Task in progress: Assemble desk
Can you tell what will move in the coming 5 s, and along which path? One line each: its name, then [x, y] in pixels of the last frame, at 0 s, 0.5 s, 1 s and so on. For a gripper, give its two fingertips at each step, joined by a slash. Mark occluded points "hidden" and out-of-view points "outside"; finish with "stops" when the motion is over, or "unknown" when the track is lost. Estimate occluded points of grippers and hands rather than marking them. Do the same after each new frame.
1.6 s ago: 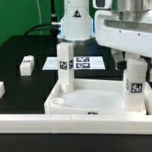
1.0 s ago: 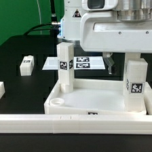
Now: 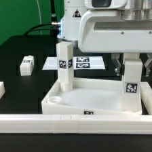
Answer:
white square tabletop: [94, 98] [93, 95] [92, 93] stops
white desk leg: [132, 85] [121, 85] [113, 84] [111, 84] stops
white desk leg: [65, 66] [72, 62] [76, 59] stops
gripper: [124, 74]/[140, 74] [118, 73]/[133, 75] [105, 72]/[117, 76] [99, 70]/[121, 79] [66, 43]/[91, 47] [57, 44]/[81, 49] [30, 48]/[56, 52] [21, 53]/[46, 57] [11, 54]/[35, 54] [13, 54]/[36, 55] [10, 61]/[33, 61]

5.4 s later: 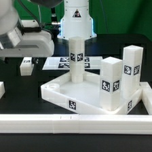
white desk leg: [27, 66] [27, 66] [27, 66] [27, 66] [26, 66] [24, 63] [22, 59] [20, 55] [21, 51] [23, 49] [30, 50]
gripper: [10, 61]/[32, 61] [11, 63]/[33, 63] [13, 64]/[35, 64] [15, 68]/[35, 68] [18, 68]/[31, 68] [19, 68]/[29, 68] [19, 57]/[29, 57] [14, 52]/[24, 52] [14, 39]/[24, 39] [17, 39]/[28, 39] [21, 35]/[34, 35]

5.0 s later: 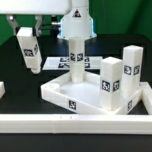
white square tabletop: [92, 93] [92, 93] [92, 93] [92, 93] [92, 93] [92, 93] [88, 93] [85, 93] stops
white desk leg: [111, 84] [111, 84] [111, 84] [111, 84] [110, 84] [108, 84] [109, 83] [111, 81] stops
white desk leg: [77, 59] [77, 59] [77, 59] [77, 59] [77, 59] [78, 59] [72, 59] [67, 60] stops
white desk leg: [132, 72] [132, 72] [132, 72] [132, 72] [132, 72] [131, 73] [127, 71] [125, 69] stops
white desk leg: [30, 50] [30, 52] [35, 54] [49, 58] [50, 61] [51, 64] [49, 66] stops
gripper: [21, 35]/[34, 35] [25, 33]/[37, 34] [26, 34]/[38, 35] [41, 40]/[54, 41] [45, 43]/[57, 44] [45, 46]/[57, 46] [43, 48]/[56, 49] [39, 48]/[58, 50] [32, 47]/[60, 50] [29, 41]/[58, 43] [29, 48]/[57, 49]

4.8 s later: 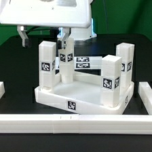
white square tabletop: [85, 93] [85, 93] [86, 93] [86, 93] [88, 93] [89, 94] [90, 94] stops
white desk leg: [111, 81] [111, 81] [112, 81] [112, 81] [111, 83] [109, 84] [113, 84] [118, 83] stops
white desk leg: [67, 60] [67, 60] [67, 60] [68, 60] [71, 60] [73, 60] [72, 60] [71, 61] stops
white desk leg: [124, 69] [124, 69] [125, 69] [126, 69] [127, 70] [129, 72] [130, 71] [130, 70] stops
white desk leg: [47, 67] [47, 67] [47, 67] [47, 67] [48, 67] [49, 67] [51, 67] [53, 68] stops
gripper: [30, 47]/[58, 48] [30, 49]/[58, 50] [36, 51]/[56, 51] [40, 51]/[52, 51] [41, 50]/[51, 53] [45, 50]/[49, 54] [47, 49]/[48, 54] [44, 47]/[51, 57] [40, 49]/[59, 56] [37, 51]/[63, 54] [38, 57]/[67, 55]

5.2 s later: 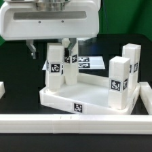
white desk leg: [119, 83] [119, 83] [116, 83] [115, 84] [116, 84] stops
white desk leg: [54, 68] [53, 68] [49, 68] [48, 68] [47, 69] [47, 69] [48, 69] [49, 69] stops
gripper: [37, 57]/[66, 56] [45, 57]/[58, 56] [44, 56]/[56, 57] [45, 56]/[54, 58] [46, 56]/[51, 59] [49, 57]/[46, 60] [50, 56]/[48, 65] [45, 57]/[55, 64] [40, 58]/[62, 63] [37, 59]/[64, 60] [44, 60]/[56, 60]

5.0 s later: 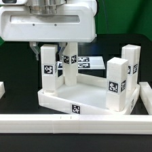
white desk leg: [49, 69] [49, 70] [49, 70] [50, 70] [50, 71] [50, 71] [50, 71] [50, 71] [49, 71] [47, 71] [46, 71]
gripper: [44, 60]/[56, 60] [44, 59]/[56, 61] [46, 59]/[54, 62] [48, 60]/[51, 64] [46, 58]/[54, 66] [38, 59]/[60, 64] [35, 61]/[62, 62] [33, 61]/[63, 60] [41, 61]/[54, 60] [41, 61]/[54, 61] [42, 60]/[52, 62]

